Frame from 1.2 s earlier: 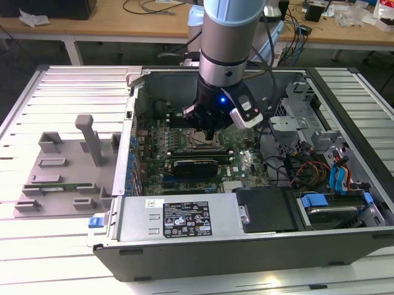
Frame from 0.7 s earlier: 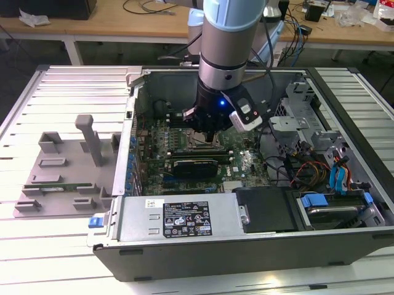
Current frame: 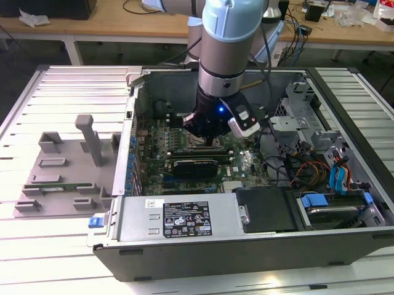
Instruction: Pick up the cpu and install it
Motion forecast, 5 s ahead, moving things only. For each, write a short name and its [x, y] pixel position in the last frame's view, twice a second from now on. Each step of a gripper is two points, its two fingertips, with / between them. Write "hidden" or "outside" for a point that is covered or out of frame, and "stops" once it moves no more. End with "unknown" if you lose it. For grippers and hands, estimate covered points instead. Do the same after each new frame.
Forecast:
gripper: [208, 144]/[208, 144] [202, 147]/[202, 147] [196, 148]/[195, 148] [187, 150]/[187, 150] [186, 150]/[185, 150] [185, 149]/[185, 149] [185, 150]/[185, 150] [186, 148]/[185, 148] [189, 147]/[188, 147] [193, 146]/[193, 146] [195, 144]/[194, 144]

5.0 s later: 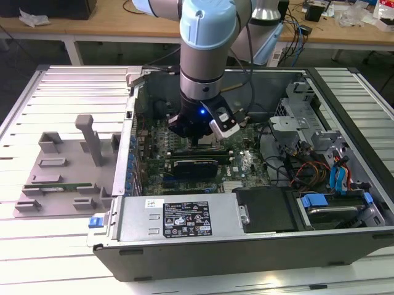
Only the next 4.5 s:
gripper: [195, 144]/[194, 144] [195, 141]/[195, 141] [196, 139]/[196, 139] [196, 135]/[196, 135] [196, 130]/[196, 130] [197, 126]/[197, 126] [197, 123]/[197, 123] [197, 119]/[197, 119] [198, 117]/[197, 117] [198, 113]/[198, 113]

